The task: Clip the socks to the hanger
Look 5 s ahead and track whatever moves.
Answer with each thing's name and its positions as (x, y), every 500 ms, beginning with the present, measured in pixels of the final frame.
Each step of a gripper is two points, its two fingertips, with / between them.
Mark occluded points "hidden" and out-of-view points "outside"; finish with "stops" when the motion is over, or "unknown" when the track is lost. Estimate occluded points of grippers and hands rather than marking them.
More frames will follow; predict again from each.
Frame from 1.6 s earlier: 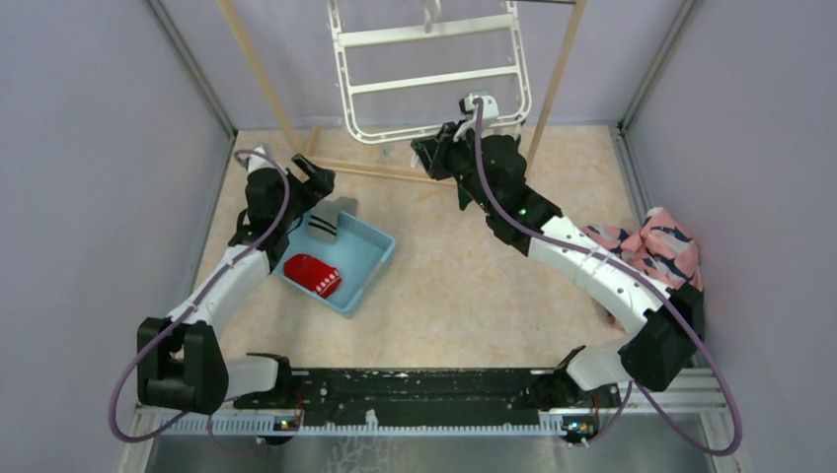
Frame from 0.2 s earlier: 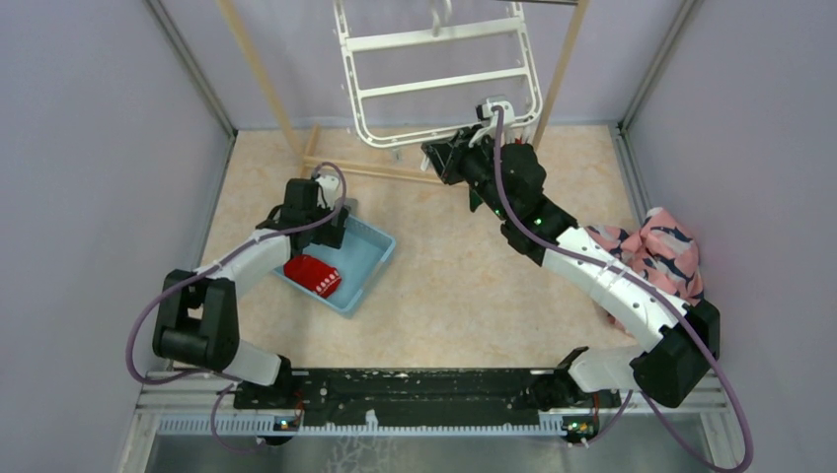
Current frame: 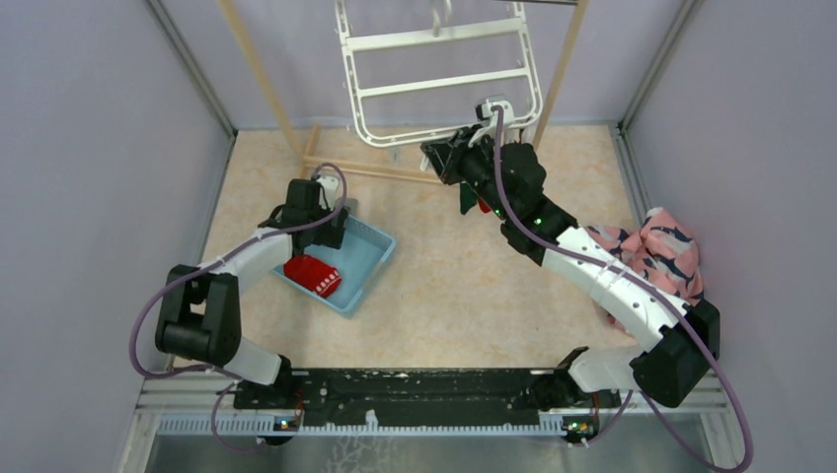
grey sock with black stripes: (336, 217) (349, 218) (362, 219) (375, 220) (387, 222) (395, 221) (397, 219) (400, 216) (402, 214) stops
left gripper: (337, 236)/(328, 240) (348, 224)/(340, 229) (358, 212)/(353, 217) (368, 200)/(365, 206) (378, 188)/(377, 194) (384, 182)/(384, 188) (387, 182)/(386, 188) (389, 182)/(389, 188) (391, 182)/(391, 188) stops

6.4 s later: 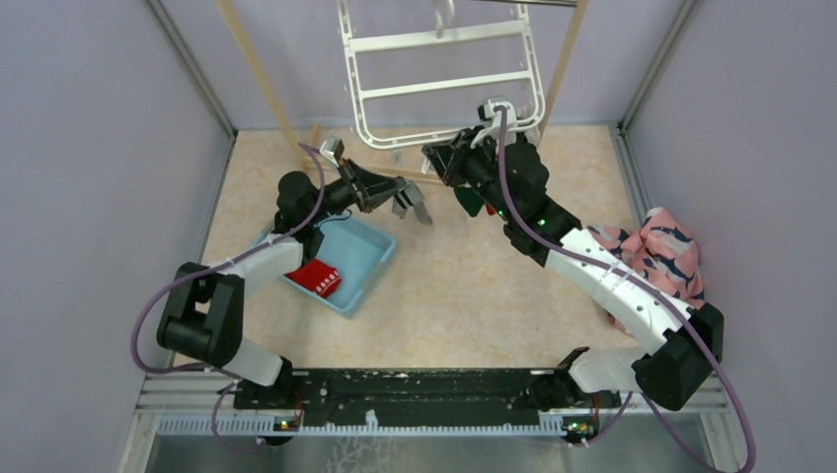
grey sock with black stripes: (413, 203) (421, 196) (423, 196) (424, 197) (426, 189) stops
left gripper: (403, 183)/(402, 188) (412, 172)/(410, 177) (419, 167)/(417, 172) (420, 167)/(418, 172) (419, 162)/(418, 167) stops

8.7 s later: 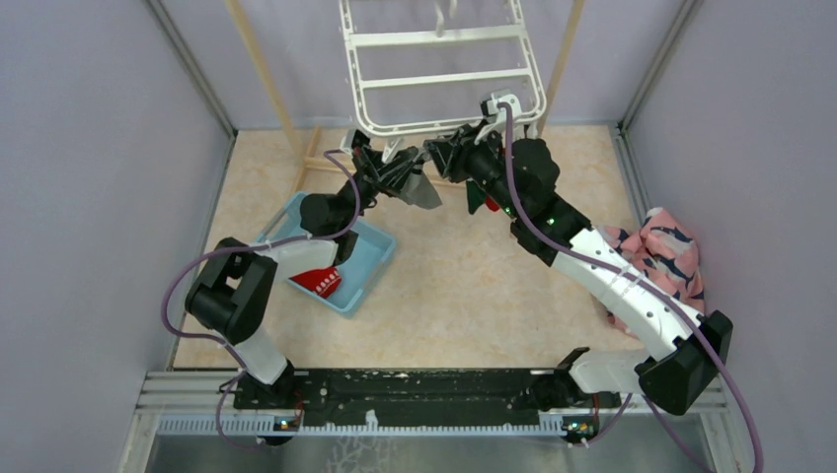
grey sock with black stripes: (417, 184) (420, 184) (424, 184) (427, 183) (430, 183) (434, 183) (437, 182) (440, 182) (443, 182) stops
dark green sock: (477, 193) (479, 192) (481, 191) (484, 189) (486, 188) (488, 187) (490, 185) (492, 184) (494, 182) stops
red sock: (496, 197) (498, 195) (500, 193) (503, 191) (505, 189) (507, 187) (510, 185) (512, 183) (515, 181) stops
left gripper: (417, 149)/(420, 154) (417, 146)/(422, 152) (417, 143)/(424, 151) (417, 140)/(426, 149) (417, 137)/(427, 147) (416, 134)/(429, 145) (416, 131)/(431, 144) (416, 128)/(433, 142) (416, 125)/(435, 140) stops
right gripper: (425, 142)/(437, 165) (430, 141)/(442, 164) (434, 139)/(447, 163) (439, 137)/(451, 162) (444, 135)/(456, 161) (449, 134)/(461, 160) (453, 132)/(466, 159) (458, 130)/(471, 158) (463, 128)/(476, 157) (468, 127)/(481, 156) (472, 125)/(486, 156)

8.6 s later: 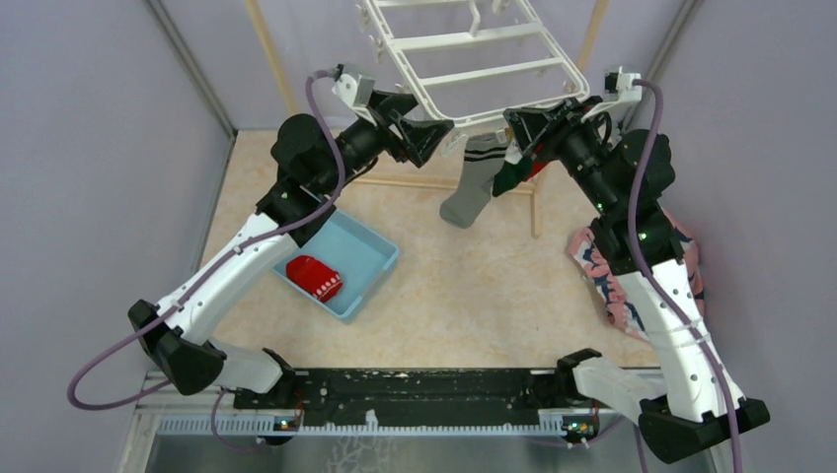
grey sock with black stripes: (473, 179) (469, 178) (465, 176) (461, 175) (456, 173) (452, 172) (448, 170) (443, 169) (439, 167) (435, 166) (430, 164)
dark green sock: (513, 170) (507, 169) (502, 169) (496, 169) (491, 168) (486, 168) (480, 168) (475, 167) (469, 167) (464, 167) (459, 166)
red sock: (536, 163) (532, 166) (527, 168) (523, 171) (518, 174) (513, 176) (509, 179) (504, 181) (500, 184) (495, 186) (491, 189)
left gripper: (415, 98)/(452, 124) (413, 99)/(448, 123) (411, 100)/(443, 122) (409, 101)/(439, 122) (407, 102)/(434, 121) (405, 103)/(429, 120) (403, 104)/(425, 119) (401, 105)/(420, 118) (399, 106)/(415, 117) (397, 107)/(411, 116) (395, 108)/(406, 116)
right gripper: (506, 112)/(521, 149) (502, 115)/(517, 151) (499, 118)/(514, 153) (495, 120)/(511, 156) (491, 123)/(508, 158) (488, 126)/(505, 160) (484, 129)/(501, 162) (480, 131)/(498, 164) (477, 134)/(495, 167) (473, 137)/(492, 169) (469, 139)/(489, 171)

